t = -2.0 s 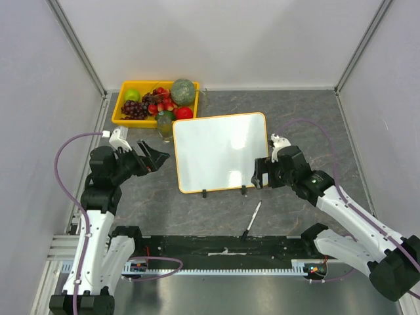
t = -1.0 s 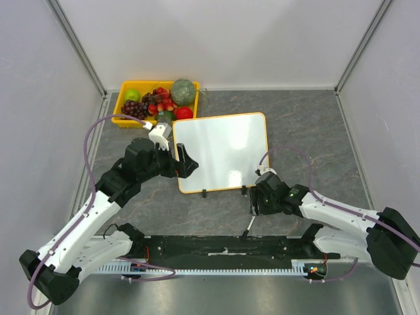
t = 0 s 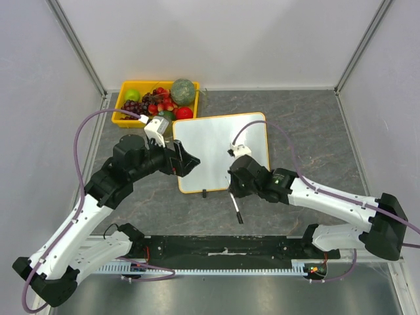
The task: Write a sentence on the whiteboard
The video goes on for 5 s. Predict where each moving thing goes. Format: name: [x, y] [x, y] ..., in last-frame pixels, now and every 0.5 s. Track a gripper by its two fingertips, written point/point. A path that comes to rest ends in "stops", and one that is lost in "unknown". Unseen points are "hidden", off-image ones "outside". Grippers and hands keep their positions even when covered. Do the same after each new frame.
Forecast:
white marker with black cap: [234, 201] [221, 164] [216, 157] [217, 149] [213, 142] [213, 162] [216, 173] [218, 175] [218, 175] [218, 173] [224, 159]
robot's left gripper: [181, 154]/[199, 160] [202, 156]/[215, 164] [212, 170]/[224, 178] [218, 173]/[218, 173] [212, 169]/[214, 170] [204, 187]/[205, 187] [203, 200]/[203, 200] [202, 202]/[202, 203] [202, 202]/[202, 203] [202, 202]/[203, 204] [190, 161]/[209, 172]
robot's right gripper: [232, 188]/[232, 188] [222, 152]/[222, 152] [219, 146]/[219, 146] [221, 139]/[221, 139] [221, 142]/[240, 136] [221, 152]/[234, 126] [216, 168]/[213, 142] [218, 180]/[211, 162] [217, 179]/[215, 173] [218, 179]/[217, 177] [217, 160]/[217, 159]

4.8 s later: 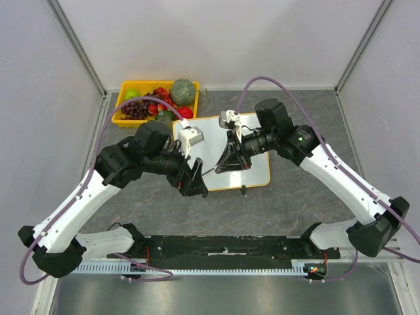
white marker with black cap: [217, 167] [238, 142] [254, 123] [253, 123] [252, 121] [243, 123] [223, 141] [213, 157] [214, 160] [224, 145] [239, 133]
robot's left gripper: [195, 177]/[208, 191] [201, 141]/[220, 144] [246, 131]/[257, 131] [259, 126]/[262, 126] [262, 123]/[263, 123] [257, 125]/[257, 125] [232, 141]/[232, 142] [221, 157]/[221, 158] [224, 160]/[224, 161] [212, 159]/[223, 174] [224, 159]/[234, 171]
robot's right gripper: [217, 169]/[217, 168] [240, 140]/[241, 139] [257, 128]/[258, 127] [259, 126]/[260, 126] [259, 129]/[259, 128] [246, 139]/[259, 132] [233, 140]/[247, 124] [215, 171]/[213, 158] [211, 175]/[211, 175] [211, 159]/[211, 159] [231, 141]/[231, 141]

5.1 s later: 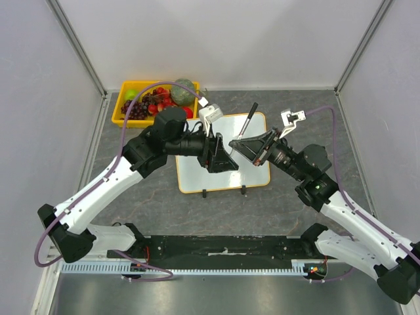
white marker with black cap: [243, 130] [241, 135] [239, 139] [237, 144] [237, 147] [236, 150] [235, 154] [235, 156] [235, 156] [236, 157] [239, 160]
robot's left gripper: [230, 157]/[238, 167] [239, 155]/[239, 155] [233, 163]/[233, 163] [226, 171]/[226, 171] [226, 174]/[226, 174] [225, 175]/[225, 175] [223, 179]/[223, 179] [223, 181]/[223, 181] [223, 181]/[223, 181] [222, 182]/[222, 182] [212, 171]/[220, 185]
robot's right gripper: [232, 141]/[232, 141] [233, 141]/[233, 141] [230, 138]/[238, 129] [224, 150]/[226, 140] [226, 156]/[226, 147] [226, 156]/[226, 153] [227, 165]/[226, 160] [227, 167]/[227, 162] [227, 165]/[226, 162] [226, 164]/[226, 164] [230, 165]/[230, 165]

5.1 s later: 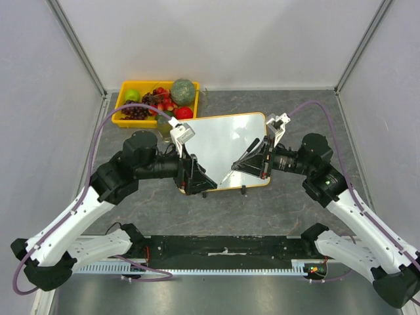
white marker with black cap: [240, 161] [253, 175] [259, 173] [259, 160] [259, 146] stops
yellow-framed whiteboard: [222, 153] [222, 153] [222, 153] [222, 153] [222, 153] [222, 154] [224, 155] [231, 157] [232, 165] [236, 175] [234, 179]
robot's left gripper: [206, 171]/[217, 184] [186, 184]/[203, 188] [184, 174]/[203, 176] [165, 153]/[182, 148] [179, 157]/[190, 154] [190, 161]/[192, 161] [195, 166]/[195, 166] [205, 178]/[205, 178] [204, 186]/[204, 186] [210, 196]/[210, 196] [204, 203]/[204, 203]
robot's right gripper: [233, 165]/[233, 165] [248, 180]/[248, 180] [253, 177]/[253, 177] [244, 165]/[244, 165] [254, 144]/[254, 144] stops

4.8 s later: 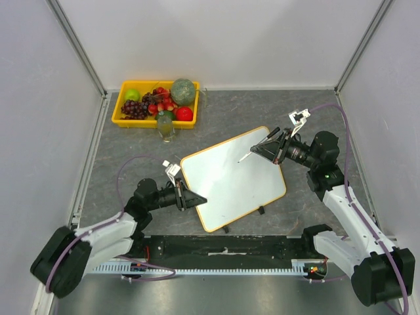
robot's left gripper: [206, 200]/[206, 200] [202, 203]/[202, 203] [196, 211]/[201, 212] [188, 198]/[199, 199] [181, 190]/[190, 190] [225, 226]/[225, 226] [227, 234]/[227, 234] [224, 232]/[224, 232] [228, 227]/[228, 227] [231, 227]/[245, 235] [216, 232]/[231, 235]

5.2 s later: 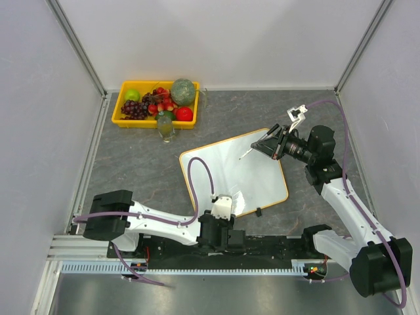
yellow-framed whiteboard: [234, 177] [234, 177] [236, 172] [239, 166] [240, 165] [240, 165] [240, 165] [240, 165] [240, 165] [242, 167] [243, 169]
robot's left gripper: [214, 230]/[227, 232] [215, 228]/[225, 229] [222, 224]/[229, 225] [226, 214]/[233, 216] [226, 220]/[242, 228] [223, 191]/[237, 200] [192, 159]/[206, 159] [187, 175]/[196, 173] [200, 173]/[206, 173] [205, 181]/[205, 181] [210, 185]/[210, 185]

